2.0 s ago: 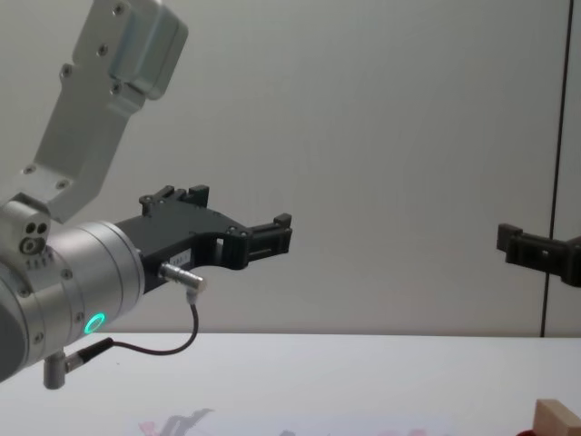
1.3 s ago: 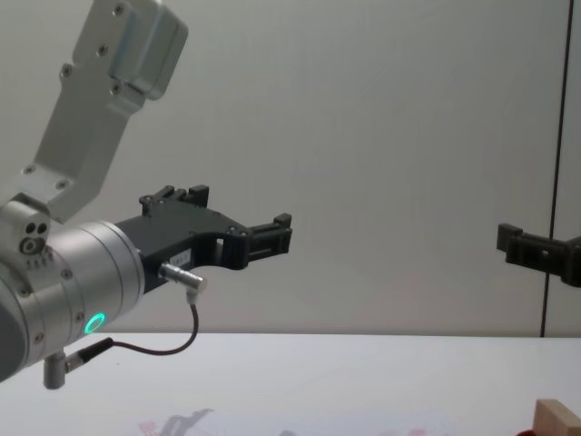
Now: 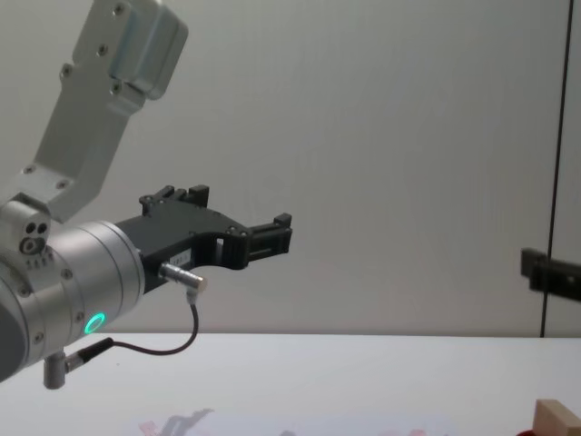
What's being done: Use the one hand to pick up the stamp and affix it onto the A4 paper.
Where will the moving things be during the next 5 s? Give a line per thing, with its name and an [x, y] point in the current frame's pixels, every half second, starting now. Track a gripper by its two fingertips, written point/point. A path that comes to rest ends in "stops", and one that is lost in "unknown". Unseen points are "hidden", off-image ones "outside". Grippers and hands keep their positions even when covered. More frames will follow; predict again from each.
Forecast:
right gripper: [527, 262]/[579, 240] [538, 342]/[579, 320] [509, 402]/[579, 383] outside outside outside outside outside [507, 434]/[579, 420] [512, 431]/[579, 417] [520, 423]/[579, 412]

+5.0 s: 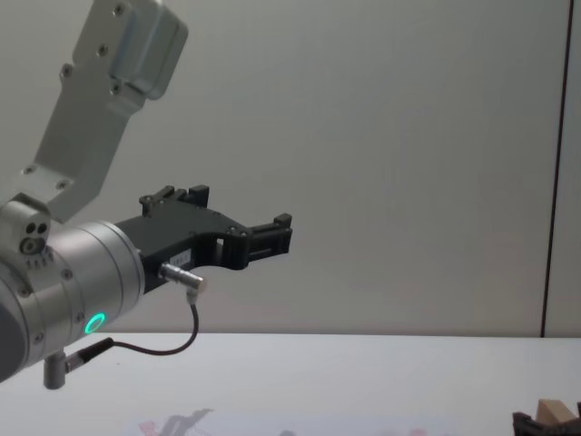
wooden block stamp: [562, 431] [556, 430] [547, 410] [502, 348] [446, 347] [399, 414] hidden hidden hidden [399, 422] [454, 382]
white paper with red marks: [292, 430] [292, 430] [292, 430] [292, 430] [292, 430] [292, 430] [284, 428] [275, 427] [268, 425] stops
right gripper: [520, 423]/[579, 412] [540, 419]/[566, 413] [533, 399]/[560, 391] [487, 336]/[513, 328] [430, 336]/[455, 327] [380, 404]/[407, 391] outside outside outside [383, 421]/[407, 408] [438, 374]/[463, 362]

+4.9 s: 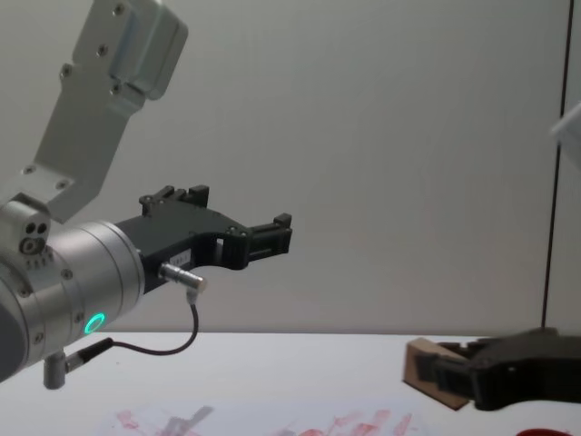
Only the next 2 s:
wooden block stamp: [438, 373] [521, 417] [555, 411] [558, 421] [555, 429]
right gripper: [422, 365]/[447, 353] [504, 409]/[528, 397] [536, 401]/[561, 391] [539, 413]/[565, 402] [522, 428]/[575, 402]

